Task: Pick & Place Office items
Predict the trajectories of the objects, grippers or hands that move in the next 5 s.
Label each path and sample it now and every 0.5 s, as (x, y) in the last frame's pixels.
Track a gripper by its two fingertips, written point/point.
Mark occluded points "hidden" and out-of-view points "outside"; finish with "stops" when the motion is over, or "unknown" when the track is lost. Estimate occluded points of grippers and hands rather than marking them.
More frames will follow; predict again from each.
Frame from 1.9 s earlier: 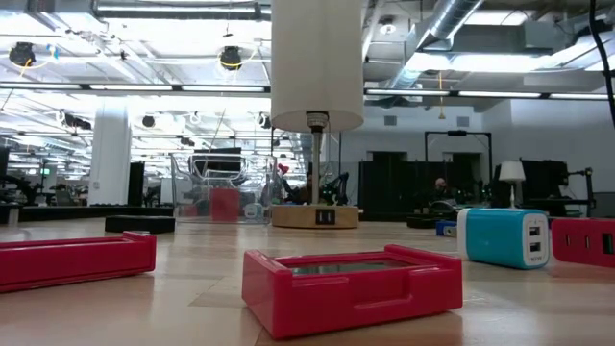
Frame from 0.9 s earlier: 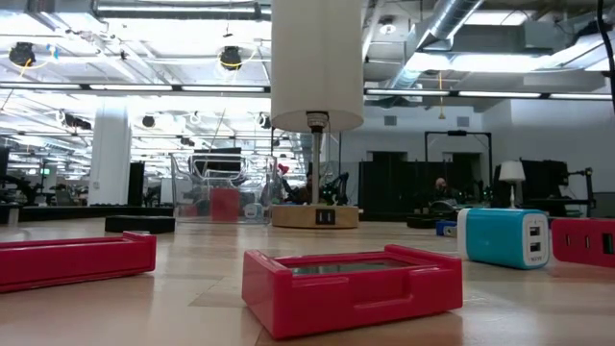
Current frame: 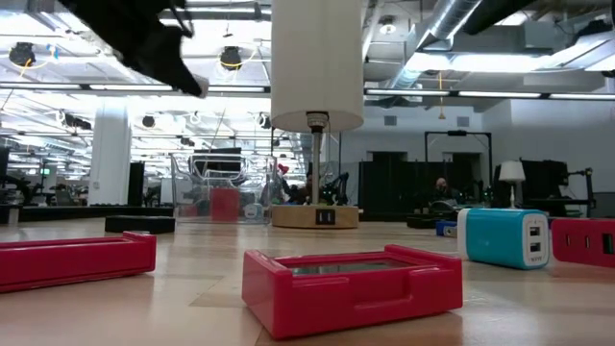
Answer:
white charger block: (196, 86) (230, 128) (234, 167) (235, 167) (235, 166) (247, 195) (254, 211) stops
teal and white USB charger: (504, 237) (504, 237) (504, 237) (504, 237) (504, 237) (504, 237) (505, 237) (497, 230) (457, 179) (354, 35) hidden
robot's left gripper: (191, 89)/(198, 92) (224, 131)/(230, 130) (229, 170)/(236, 168) (232, 166)/(238, 164) (233, 165)/(240, 162) (236, 150)/(244, 146) (229, 79)/(231, 68) (219, 36)/(214, 19) (182, 47)/(161, 34) (192, 13)/(161, 27) outside
robot's right gripper: outside/(453, 37) outside/(468, 38) (442, 5)/(480, 43) (450, 117)/(492, 136) (466, 156)/(509, 168) (472, 159)/(515, 170) (467, 239)/(512, 238) (483, 271)/(515, 266) (433, 210)/(461, 214) (296, 17)/(333, 67) outside

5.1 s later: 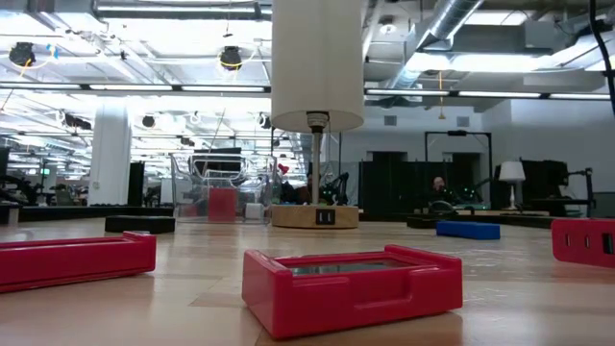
teal and white USB charger: hidden hidden hidden hidden hidden hidden hidden hidden (161, 68) (196, 117) (223, 134)
robot's left gripper: outside outside outside outside outside outside outside outside (168, 58)/(164, 62) (208, 110)/(209, 109) (236, 130)/(238, 129)
robot's right gripper: outside outside outside outside outside outside outside outside/(302, 36) (440, 30)/(487, 81) (500, 76)/(542, 95) (516, 76)/(556, 93)

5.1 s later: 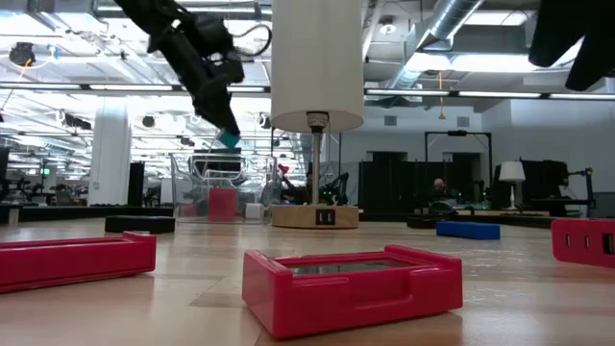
white charger block: (254, 211) (254, 211) (254, 211) (255, 211) (263, 211) stops
teal and white USB charger: (229, 137) (229, 165) (229, 177) (227, 183) (218, 208) (213, 209) stops
black digital clock: (140, 224) (140, 224) (140, 224) (140, 224) (140, 224) (140, 224) (140, 224) (140, 224) (146, 224) (155, 225) (155, 225)
robot's left gripper: (235, 136)/(237, 134) (239, 167)/(240, 166) (236, 175)/(238, 174) (237, 175)/(239, 173) (238, 174)/(241, 173) (219, 147)/(221, 144) (175, 112)/(173, 103) (141, 134)/(126, 125) (136, 212)/(109, 222) (162, 208)/(131, 219) (161, 216)/(132, 222)
robot's right gripper: (523, 73)/(562, 91) (528, 58)/(568, 83) (524, 53)/(564, 80) (524, 53)/(564, 80) (524, 53)/(564, 80) (545, 48)/(589, 75) (562, 45)/(598, 68) (566, 53)/(586, 64) (584, 28)/(610, 50) (577, 30)/(605, 52) (577, 30)/(605, 51)

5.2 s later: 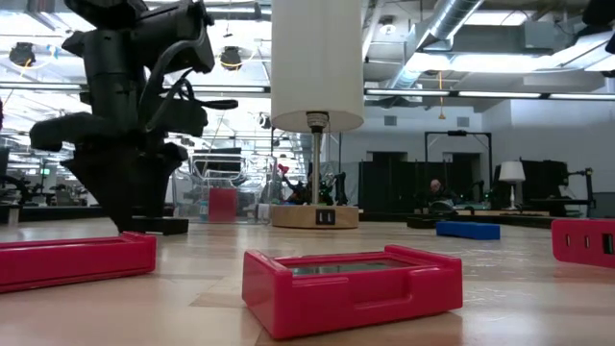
black digital clock: (155, 225) (158, 226) (177, 153) (181, 52) (195, 27) (193, 12) (188, 7) stops
robot's left gripper: (157, 222)/(127, 228) (152, 229)/(136, 232) (165, 177)/(141, 165) (174, 77)/(134, 46) (201, 31)/outside outside outside outside outside stops
robot's right gripper: (577, 29)/(605, 52) (579, 27)/(607, 51) outside/(522, 26) outside/(372, 4) outside outside outside outside outside outside outside

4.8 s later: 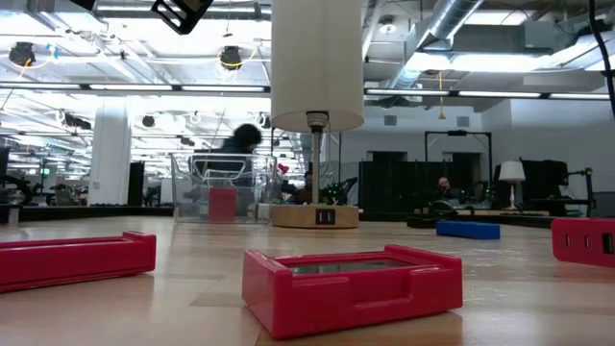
black digital clock: (184, 4) (185, 4) (185, 3) (185, 3) (184, 2) (181, 2) (181, 2) (159, 21) (138, 41) (116, 61) (122, 69)
robot's left gripper: outside outside outside outside outside outside outside outside (147, 59)/(95, 18) (134, 89)/(86, 60) (146, 94)/(104, 66)

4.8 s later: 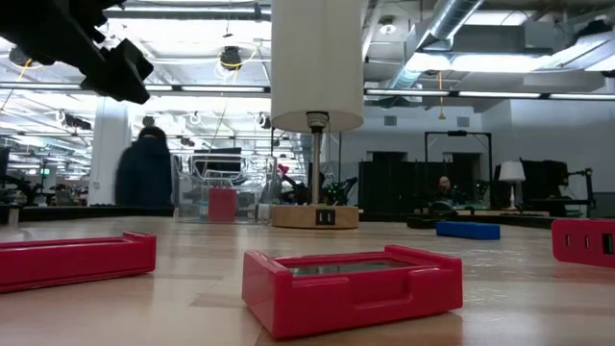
black digital clock: (121, 71) (124, 65) (126, 63) (127, 62) (128, 60) stops
robot's left gripper: (144, 98)/(101, 72) (148, 90)/(106, 61) (149, 89)/(105, 62) (153, 80)/(108, 52) (153, 80)/(108, 52) (153, 80)/(108, 51) (153, 79)/(108, 51) (153, 79)/(108, 51) (153, 79)/(108, 51) (150, 87)/(104, 61) (147, 81)/(98, 51)
robot's right gripper: outside outside outside outside outside outside outside outside (489, 6)/(494, 27) (504, 72)/(490, 77) outside/(544, 154)

